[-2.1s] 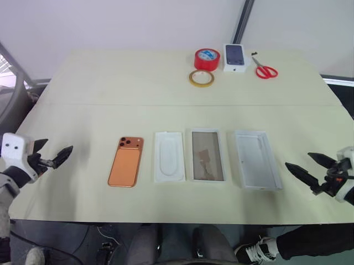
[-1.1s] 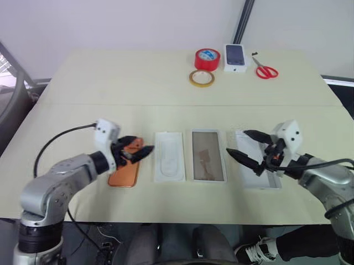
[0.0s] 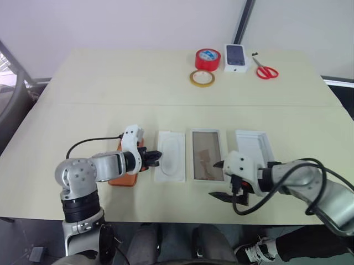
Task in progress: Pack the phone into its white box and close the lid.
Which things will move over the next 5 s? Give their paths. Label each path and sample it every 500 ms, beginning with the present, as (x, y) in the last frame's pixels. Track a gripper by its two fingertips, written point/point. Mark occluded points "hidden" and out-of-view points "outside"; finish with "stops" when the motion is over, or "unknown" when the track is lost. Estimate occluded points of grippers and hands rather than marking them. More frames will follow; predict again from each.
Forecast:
white moulded insert tray: (170, 156) (160, 143) (153, 126) (168, 135) (177, 143) stops
white box base with brown interior: (207, 155) (199, 152) (181, 146) (179, 144) (178, 143) stops
left gripper: (162, 153)/(159, 163) (151, 140)/(148, 147) (142, 124)/(140, 128) (159, 131)/(157, 135) (162, 134)/(158, 137) (133, 138)/(123, 136) (139, 165)/(131, 153) (129, 152)/(116, 142) (129, 157)/(112, 143) (141, 175)/(127, 155) (141, 175)/(128, 155)
right gripper: (209, 193)/(213, 166) (194, 181)/(197, 171) (177, 172)/(180, 163) (187, 164)/(190, 146) (193, 150)/(197, 138) (174, 133)/(175, 131) (170, 133)/(172, 131) (167, 135)/(168, 134) (167, 135)/(169, 133) (171, 134)/(173, 132) (172, 144)/(173, 142)

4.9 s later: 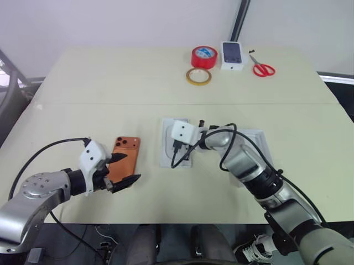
orange phone: (126, 162) (126, 162) (126, 162) (126, 162) (127, 162) (128, 161) (130, 161) (131, 160) (130, 160) (130, 158) (143, 152)
left gripper: (141, 175)/(128, 155) (141, 174)/(127, 155) (141, 173)/(127, 154) (141, 172)/(127, 154) (139, 170)/(124, 156) (137, 167)/(121, 162) (135, 163)/(118, 167) (140, 162)/(124, 168) (137, 159)/(127, 165) (133, 158)/(128, 162) (146, 149)/(139, 153)
right gripper: (174, 145)/(175, 142) (165, 140)/(167, 139) (176, 152)/(177, 150) (174, 153)/(175, 151) (164, 151)/(165, 148) (155, 155)/(155, 153) (145, 160)/(146, 157) (143, 160)/(144, 157) (142, 161)/(143, 158) (147, 158)/(148, 155) (171, 149)/(172, 146)

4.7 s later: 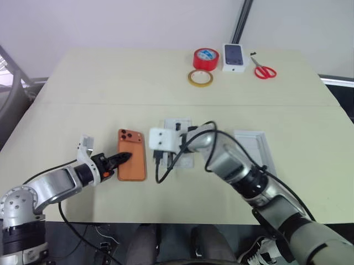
orange phone: (132, 155) (151, 149) (170, 143) (182, 144) (200, 151) (218, 158) (233, 165) stops
white moulded insert tray: (178, 143) (178, 143) (178, 143) (183, 146) (201, 152) (218, 158) (234, 165) stops
white box base with brown interior: (178, 144) (178, 144) (178, 144) (183, 146) (201, 152) (218, 159) (234, 165) stops
white box lid with orange phone picture: (257, 160) (257, 160) (257, 160) (258, 160) (262, 161) (265, 162) (272, 164) (276, 164) (280, 164) (277, 148) (236, 134)
left gripper: (132, 154)/(128, 158) (156, 145)/(147, 150) (180, 136)/(165, 141) (183, 137)/(169, 143) (193, 147)/(184, 151) (203, 157)/(199, 159) (210, 165)/(208, 166) (202, 163)/(200, 165) (194, 162)/(193, 164) (187, 158)/(186, 160) (176, 144)/(174, 146)
right gripper: (154, 150)/(155, 147) (182, 147)/(183, 145) (210, 145)/(211, 142) (222, 146)/(224, 144) (226, 149)/(228, 146) (230, 151)/(232, 149) (240, 157)/(243, 154) (248, 161)/(254, 157) (255, 166)/(265, 160) (260, 151)/(264, 150) (228, 137)/(232, 137)

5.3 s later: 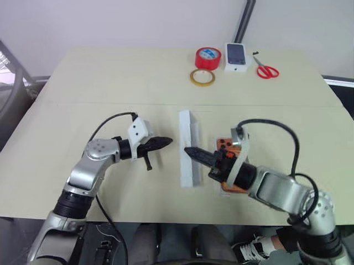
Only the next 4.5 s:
white box lid with orange phone picture: (189, 148) (219, 160) (223, 162) (227, 164) (235, 163) (241, 164) (241, 164) (239, 165) (237, 165) (235, 165)
left gripper: (173, 140)/(171, 142) (213, 152)/(211, 154) (210, 157)/(209, 159) (208, 162)/(206, 164) (215, 160)/(213, 162) (221, 159)/(219, 161) (220, 160)/(218, 162) (216, 147)/(215, 149) (228, 147)/(226, 150) (138, 125)/(136, 127)
right gripper: (184, 149)/(188, 150) (229, 132)/(245, 130) (237, 144)/(247, 142) (244, 157)/(249, 153) (248, 162)/(251, 158) (254, 162)/(257, 158) (253, 162)/(256, 158) (269, 165)/(273, 160) (246, 181)/(248, 179) (265, 144)/(268, 142)

